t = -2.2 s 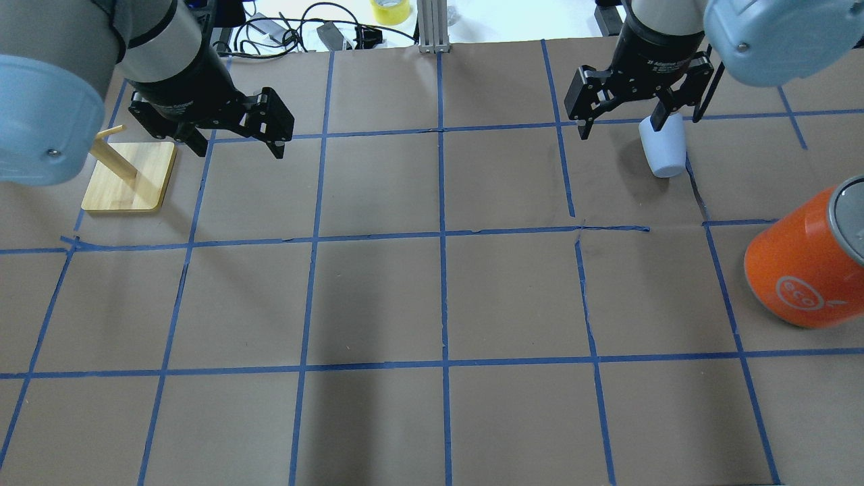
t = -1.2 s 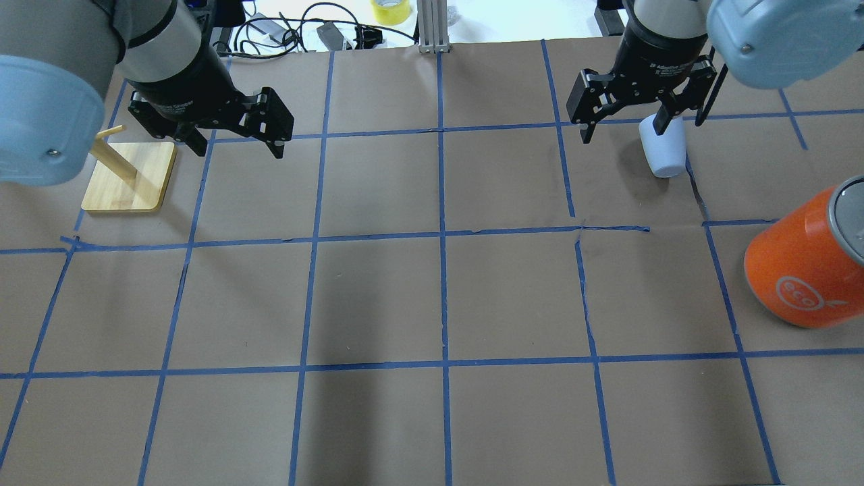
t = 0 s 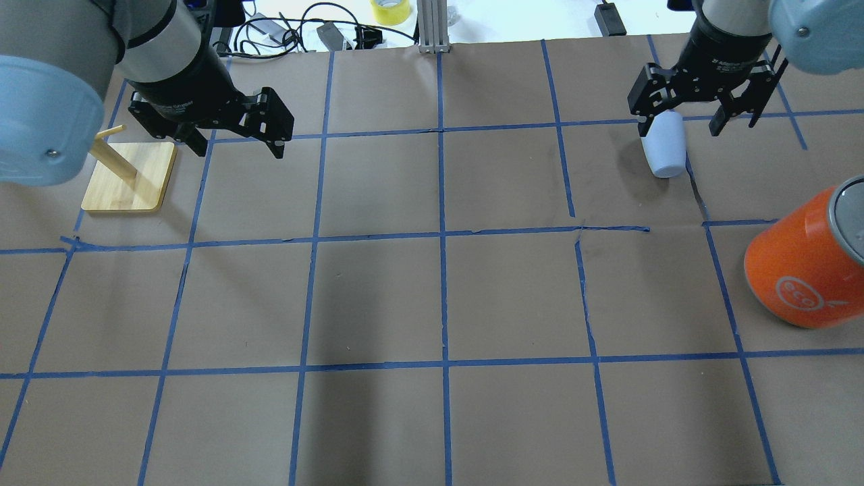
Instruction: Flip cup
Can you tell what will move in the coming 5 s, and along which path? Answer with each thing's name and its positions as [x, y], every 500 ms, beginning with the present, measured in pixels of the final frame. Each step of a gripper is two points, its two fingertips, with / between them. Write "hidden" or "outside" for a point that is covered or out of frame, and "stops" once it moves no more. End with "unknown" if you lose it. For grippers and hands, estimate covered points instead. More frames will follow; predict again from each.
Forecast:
light blue cup: [663, 146] [663, 146] [663, 146] [663, 146] [663, 141] [647, 124] [552, 119] [482, 138] [435, 166] [387, 195] [390, 204]
robot's left gripper: [208, 151]/[278, 151] [208, 151]/[278, 151] [208, 150]/[278, 151] [208, 150]/[278, 151] [208, 150]/[278, 151] [208, 150]/[278, 151] [208, 150]/[278, 151] [208, 150]/[278, 151] [207, 148]/[277, 149] [206, 139]/[275, 141] [206, 137]/[268, 132]
robot's right gripper: [647, 134]/[711, 134] [654, 140]/[708, 138] [651, 151]/[700, 148] [642, 158]/[689, 155] [642, 154]/[684, 152] [633, 134]/[671, 130] [546, 128]/[583, 114] [443, 165]/[468, 137] [394, 206]/[399, 169] [394, 219]/[390, 183] [396, 225]/[391, 190]

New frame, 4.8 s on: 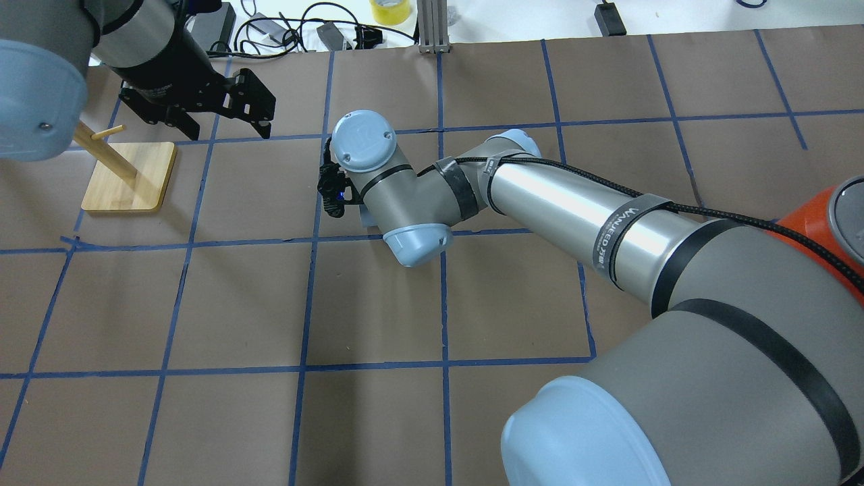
light blue cup: [390, 204] [390, 204] [390, 204] [390, 204] [390, 204] [390, 204] [367, 189] [336, 169] [306, 149] [266, 149] [250, 153]
robot's left gripper: [200, 135]/[265, 133] [217, 144]/[273, 134] [230, 158]/[275, 142] [269, 174]/[301, 152] [324, 203]/[344, 177] [375, 204]/[388, 184] [390, 195]/[392, 192] [380, 157]/[381, 154] [335, 137]/[337, 136] [276, 148]/[278, 148] [262, 160]/[265, 161]
robot's right gripper: [396, 223]/[391, 188] [397, 226]/[391, 190] [397, 222]/[392, 179] [439, 182]/[439, 135] [554, 130]/[576, 88] [593, 105]/[648, 87] [603, 112]/[668, 106] [605, 120]/[671, 117] [602, 120]/[670, 117] [592, 127]/[659, 122] [592, 127]/[659, 122]

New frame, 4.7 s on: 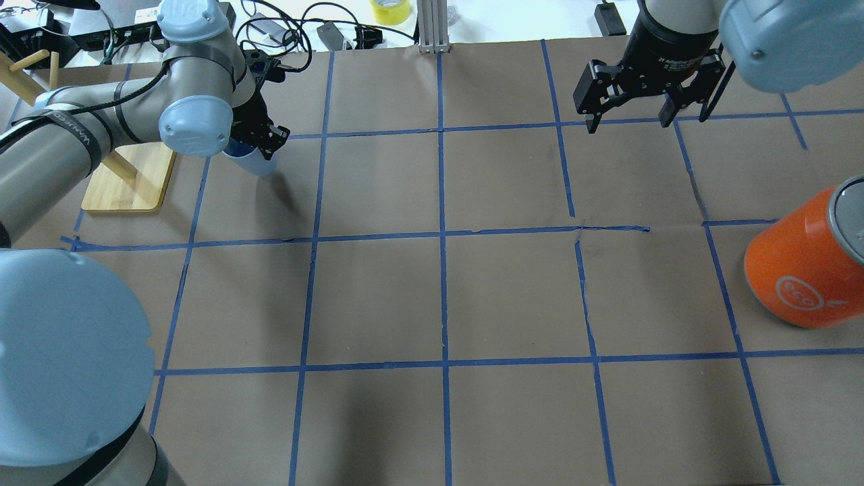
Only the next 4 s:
robot's left gripper: [267, 154]/[269, 154] [257, 159]/[268, 162] [229, 139]/[274, 151] [190, 116]/[248, 128] [162, 131]/[230, 141] [193, 156]/[264, 155] [190, 119]/[263, 116] [193, 127]/[264, 123] [206, 148]/[275, 142]
robot's right gripper: [592, 128]/[659, 122] [593, 127]/[661, 121] [595, 134]/[663, 129] [595, 143]/[662, 137] [595, 144]/[662, 138] [595, 150]/[664, 145] [598, 157]/[667, 151] [618, 156]/[689, 146] [621, 155]/[693, 144]

